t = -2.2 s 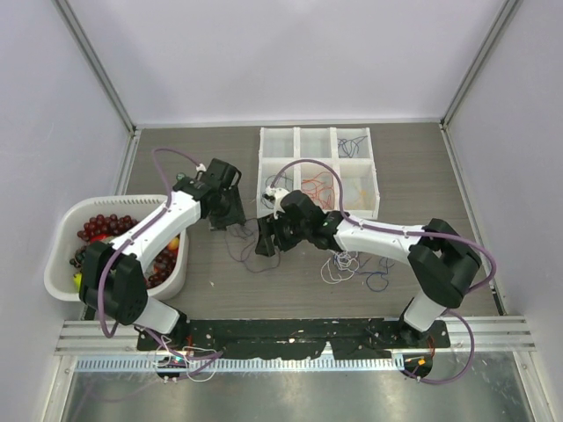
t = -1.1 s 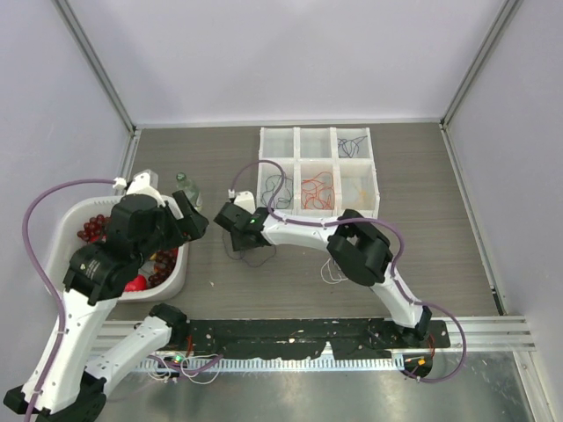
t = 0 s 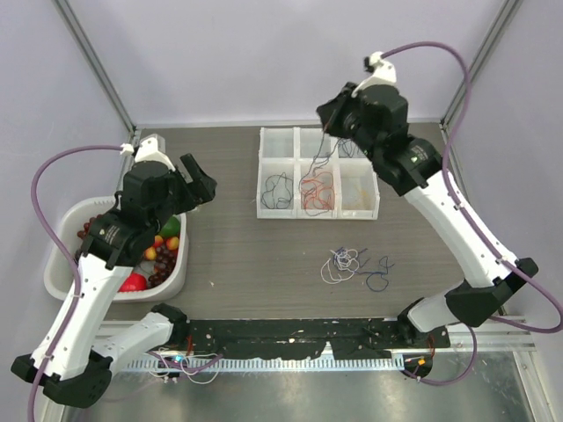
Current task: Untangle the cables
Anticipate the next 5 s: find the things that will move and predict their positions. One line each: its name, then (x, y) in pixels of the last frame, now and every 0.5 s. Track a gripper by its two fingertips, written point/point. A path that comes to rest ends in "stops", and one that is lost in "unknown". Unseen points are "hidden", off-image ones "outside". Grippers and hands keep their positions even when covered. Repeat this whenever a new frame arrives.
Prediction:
purple cable: (317, 176) (346, 134) (355, 142) (353, 147) stops
purple cable: (354, 261) (354, 261) (354, 261) (354, 261) (354, 261) (354, 261) (354, 261) (354, 261) (335, 265) (303, 262) (291, 250)
blue cable: (369, 271) (369, 271) (369, 271) (369, 271) (369, 271) (369, 271) (369, 271) (369, 271) (344, 275) (296, 272) (276, 258)
white cable: (340, 267) (340, 267) (340, 267) (340, 267) (340, 267) (340, 267) (340, 267) (338, 263) (320, 251) (297, 233) (288, 209)
white cable: (345, 262) (345, 262) (345, 262) (345, 262) (345, 262) (345, 262) (345, 262) (345, 261) (324, 261) (292, 252) (286, 241)
robot's left gripper: (185, 192)/(213, 181) (205, 186)/(234, 178) (208, 184)/(238, 179) (209, 187)/(239, 184) (229, 203)/(255, 200) (263, 231)/(286, 233) (308, 261)/(323, 268) (324, 266)/(325, 267) (314, 230)/(315, 230) (300, 200)/(300, 201) (286, 162)/(286, 163)
robot's right gripper: (320, 110)/(320, 110) (367, 83)/(367, 83) (374, 86)/(374, 86) (350, 133)/(351, 133) (343, 141)/(350, 143) (351, 136)/(371, 142) (360, 235)/(380, 243) (364, 234)/(384, 241) (334, 237)/(349, 239) (294, 236)/(302, 224) (275, 223)/(281, 219)

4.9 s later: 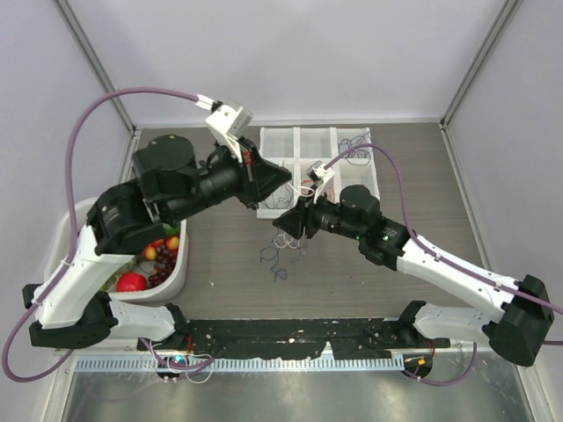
purple cable: (290, 249) (293, 258) (283, 257) (264, 249) (246, 241) (209, 250) (227, 269) (237, 260) (223, 269) (214, 283) (227, 275)
blue cable: (276, 258) (273, 256) (269, 252) (265, 246) (261, 240) (215, 241) (225, 255) (228, 256) (226, 258) (226, 268) (230, 271)
white cable: (291, 214) (275, 187) (242, 171) (197, 163) (152, 155) (142, 159) (162, 171) (180, 162) (163, 160) (154, 166) (176, 164)
white cable: (285, 240) (292, 247) (279, 246) (250, 239) (222, 231) (202, 240) (209, 271) (220, 264) (215, 263) (216, 271) (222, 267)
robot's left gripper: (290, 173)/(290, 174) (251, 117)/(251, 117) (180, 62)/(181, 63) (79, 39)/(80, 40) (76, 49)/(77, 49) (94, 77)/(95, 77) (132, 67)/(132, 67) (159, 62)/(159, 62) (108, 31)/(108, 31) (118, 37)/(118, 38) (165, 43)/(165, 43)
robot's right gripper: (274, 222)/(281, 216) (288, 253)/(293, 250) (305, 271)/(323, 267) (323, 260)/(340, 258) (372, 257)/(374, 259) (313, 238)/(329, 235) (224, 213)/(235, 198) (201, 218)/(209, 207) (220, 229)/(224, 227) (243, 246)/(253, 238) (244, 266)/(255, 254)

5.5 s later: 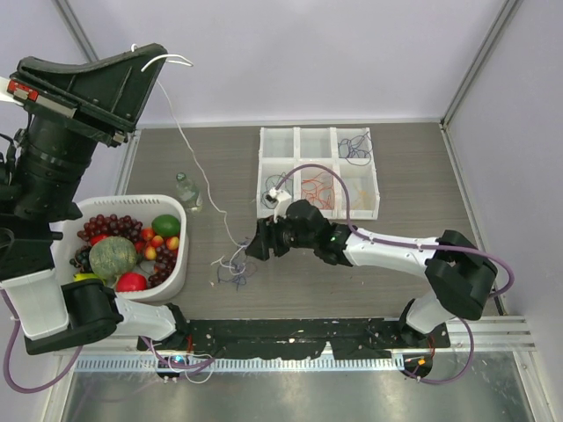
purple cable: (240, 268) (240, 269) (234, 280) (245, 271) (259, 267) (309, 231) (305, 211) (312, 165) (328, 98) (353, 66) (345, 140)
blue cable: (233, 274) (232, 274) (231, 275) (238, 270) (243, 271) (330, 249) (301, 258) (290, 269) (287, 284) (283, 287) (277, 285)
white cable: (199, 163) (197, 164) (194, 165) (208, 162) (219, 178) (274, 232) (263, 251) (262, 266) (267, 279) (264, 282) (258, 280)
white cable: (229, 263) (226, 268) (219, 274) (233, 266) (240, 271) (312, 247) (293, 251) (287, 260) (289, 274) stops
robot's left gripper: (170, 46)/(170, 46) (176, 47)/(176, 47) (180, 48)/(181, 48) (185, 48)/(185, 48) (200, 80)/(201, 80) (243, 198)/(243, 198) (240, 209)/(265, 220) (292, 203)/(314, 219) (289, 240)/(297, 245) (265, 250)/(274, 254) (258, 232)/(283, 244)
robot's right gripper: (247, 252)/(260, 245) (257, 252)/(269, 245) (259, 256)/(273, 250) (255, 269)/(266, 264) (272, 251)/(272, 251) (294, 193)/(294, 193) (297, 177)/(297, 177) (288, 167)/(288, 167) (288, 82)/(288, 82) (362, 46)/(363, 46) (349, 91)/(349, 92)

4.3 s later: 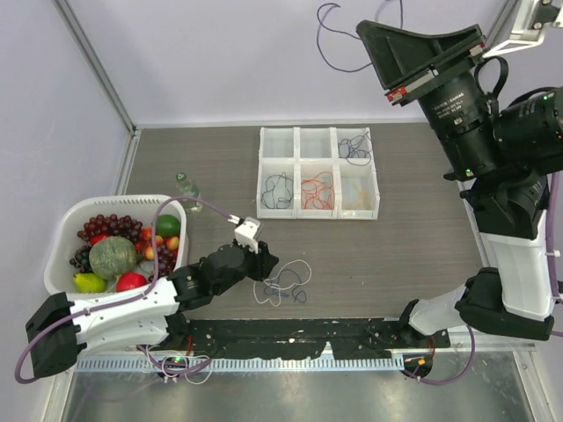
purple cable: (356, 35) (347, 118) (353, 136) (357, 132) (356, 136) (357, 144) (358, 150) stops
blue cable: (286, 288) (279, 286) (276, 284) (276, 284) (276, 284) (276, 284) (276, 284) (276, 284) (278, 277) (280, 268) (283, 259)
white cable: (267, 282) (260, 281) (257, 279) (256, 279) (256, 279) (256, 279) (256, 279) (256, 279) (260, 275) (265, 270) (270, 264)
white cable: (289, 278) (287, 277) (287, 277) (287, 277) (287, 277) (287, 277) (287, 277) (287, 277) (289, 286) (291, 299) (294, 305)
robot's left gripper: (269, 254)/(277, 258) (260, 239)/(282, 248) (254, 217)/(281, 230) (248, 214)/(275, 230) (249, 215)/(276, 231) (249, 216)/(276, 232) (246, 225)/(271, 233) (253, 257)/(268, 261) (249, 262)/(263, 265) (264, 239)/(281, 244) (290, 212)/(297, 220)
robot's right gripper: (358, 24)/(358, 24) (341, 88)/(341, 88) (366, 85)/(366, 85) (371, 91)/(371, 91) (371, 93)/(371, 93) (361, 127)/(363, 128) (355, 140)/(375, 147) (293, 264)/(307, 259) (287, 278)/(295, 275) (281, 253)/(281, 253) (286, 222)/(286, 222)

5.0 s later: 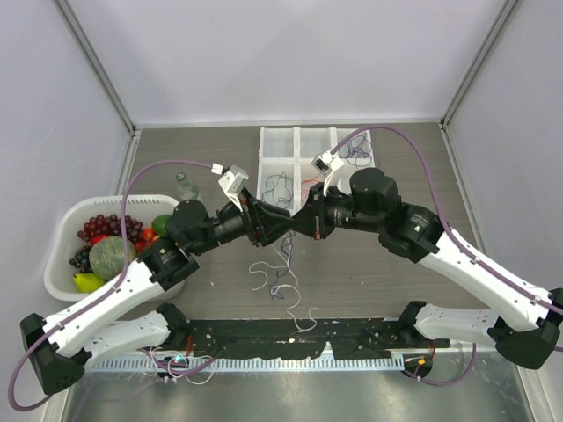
blue cable: (283, 259) (278, 252) (271, 238) (292, 161) (334, 76) (339, 158) (306, 146) (322, 121) (320, 135) (315, 148) (312, 152)
white cable: (270, 265) (273, 263) (275, 257) (267, 253) (247, 273) (253, 271) (259, 269) (261, 275) stops
white cable: (295, 306) (290, 293) (283, 281) (279, 253) (269, 283) stops
robot's left gripper: (290, 214)/(297, 221) (268, 222)/(279, 233) (288, 220)/(297, 225) (271, 243)/(273, 244) (252, 256)/(258, 257) (244, 241)/(265, 245) (243, 244)/(269, 252) (242, 256)/(267, 265) (245, 259)/(270, 269) (245, 259)/(271, 268) (247, 256)/(272, 264)
robot's right gripper: (285, 225)/(286, 225) (285, 220)/(285, 220) (276, 202)/(276, 202) (313, 101)/(313, 101) (359, 40)/(359, 40) (362, 69)/(362, 69) (323, 76)/(324, 76) (341, 65)/(341, 65) (336, 83)/(336, 83) (317, 142)/(320, 142) (313, 138)/(337, 140)

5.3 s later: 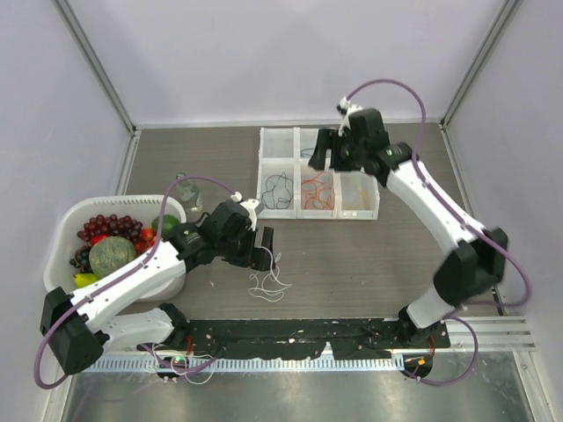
white cable: (267, 272) (267, 266) (274, 250) (293, 233) (297, 230) (282, 227) (288, 216) (283, 230) (276, 246) (265, 245) (263, 244)
white cable: (270, 286) (269, 283) (282, 277) (305, 261) (305, 246) (292, 242) (296, 234) (292, 237) (295, 223) (308, 191) (334, 180)
robot's left gripper: (248, 259)/(274, 264) (252, 260)/(277, 263) (255, 252)/(281, 252) (242, 257)/(264, 259) (240, 235)/(260, 239) (267, 209)/(279, 216) (289, 210)/(296, 216) (295, 212)/(300, 216) (295, 217)/(295, 217) (270, 221)/(271, 221) (266, 216)/(267, 216)
robot's right gripper: (309, 165)/(332, 165) (283, 268)/(292, 255) (277, 269)/(278, 267) (286, 227)/(286, 227) (283, 216)/(283, 215) (276, 205)/(276, 205) (274, 202)/(274, 202) (273, 197)/(273, 197) (273, 174)/(273, 174) (308, 120)/(308, 120) (299, 120)/(299, 119)

